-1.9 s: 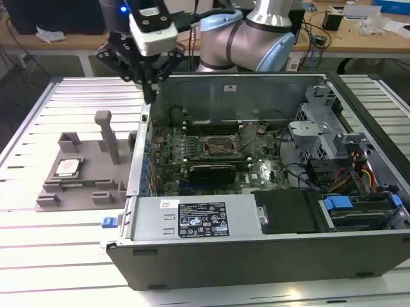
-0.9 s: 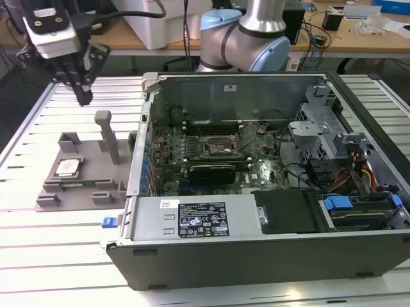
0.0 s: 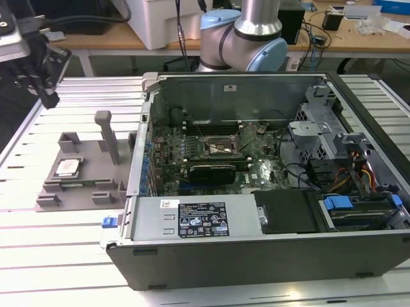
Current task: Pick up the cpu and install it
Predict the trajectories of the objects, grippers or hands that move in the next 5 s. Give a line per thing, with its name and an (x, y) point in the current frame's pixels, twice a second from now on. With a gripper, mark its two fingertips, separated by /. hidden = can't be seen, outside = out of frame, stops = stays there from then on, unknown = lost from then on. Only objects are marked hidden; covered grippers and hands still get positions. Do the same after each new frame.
gripper: (54, 104)/(54, 104) (33, 106)/(33, 106) (28, 106)/(27, 106) (31, 106)/(23, 106) (39, 105)/(13, 105) (43, 109)/(13, 109) (47, 117)/(18, 117) (48, 122)/(19, 123) (54, 123)/(27, 124) (59, 124)/(33, 124) (63, 127)/(37, 128)

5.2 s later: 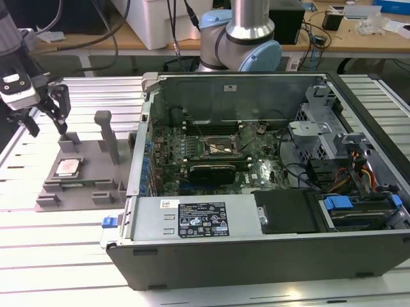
gripper: (62, 130)/(36, 132) (63, 140)/(38, 141) (66, 146)/(41, 148) (68, 150)/(43, 152) (70, 154)/(46, 156) (74, 158)/(50, 159) (76, 161)/(52, 163) (78, 164)/(55, 166) (79, 167)/(56, 169) stops

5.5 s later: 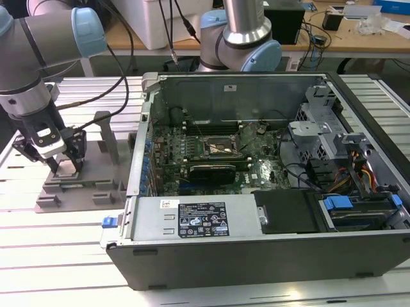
square silver CPU: (67, 168) (64, 164) (62, 160) (58, 152) (53, 141) (44, 126) (35, 111) (28, 99) (29, 94) (34, 94) (53, 94)
gripper: (77, 169)/(57, 171) (77, 169)/(57, 171) (75, 163)/(53, 165) (70, 152)/(48, 154) (66, 141)/(43, 143) (58, 126)/(34, 128) (51, 111)/(25, 113) (44, 96)/(17, 98) (43, 94)/(16, 96) (54, 94)/(27, 96) (73, 94)/(46, 96)

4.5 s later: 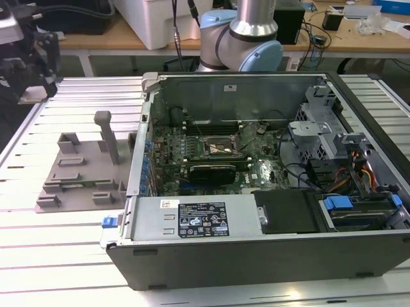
square silver CPU: (34, 94) (53, 94) (71, 94) (90, 94) (109, 94) (130, 94) (150, 94) (167, 95) (191, 99) (199, 103) (206, 107)
gripper: (54, 94)/(27, 96) (73, 94)/(46, 96) (90, 94)/(64, 96) (109, 94)/(83, 96) (126, 94)/(100, 96) (143, 94)/(118, 96) (161, 94)/(136, 96) (180, 97)/(156, 98) (199, 100)/(176, 101) (210, 104)/(188, 105) (215, 107)/(194, 108)

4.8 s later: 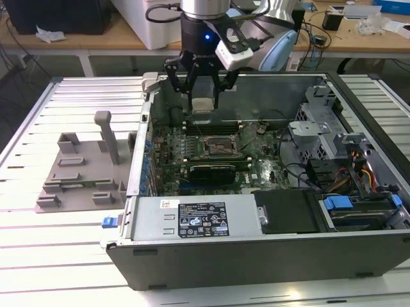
square silver CPU: (203, 105) (211, 110) (217, 114) (222, 117) (223, 119) stops
gripper: (213, 106)/(192, 107) (220, 110)/(199, 111) (227, 114)/(206, 116) (232, 118)/(212, 119) (233, 120)/(213, 121) (233, 120)/(213, 121) (233, 121)/(213, 121) stops

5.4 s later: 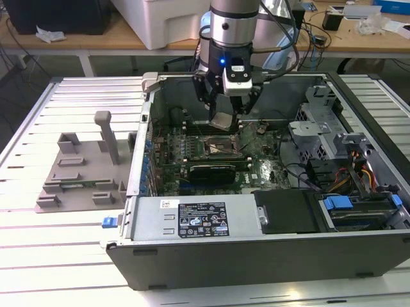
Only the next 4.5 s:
gripper: (233, 125)/(214, 119) (232, 125)/(214, 119) (232, 126)/(214, 118) (231, 126)/(214, 118) (231, 127)/(215, 118) (230, 127)/(215, 117) (230, 127)/(216, 117) (228, 128)/(217, 117) stops

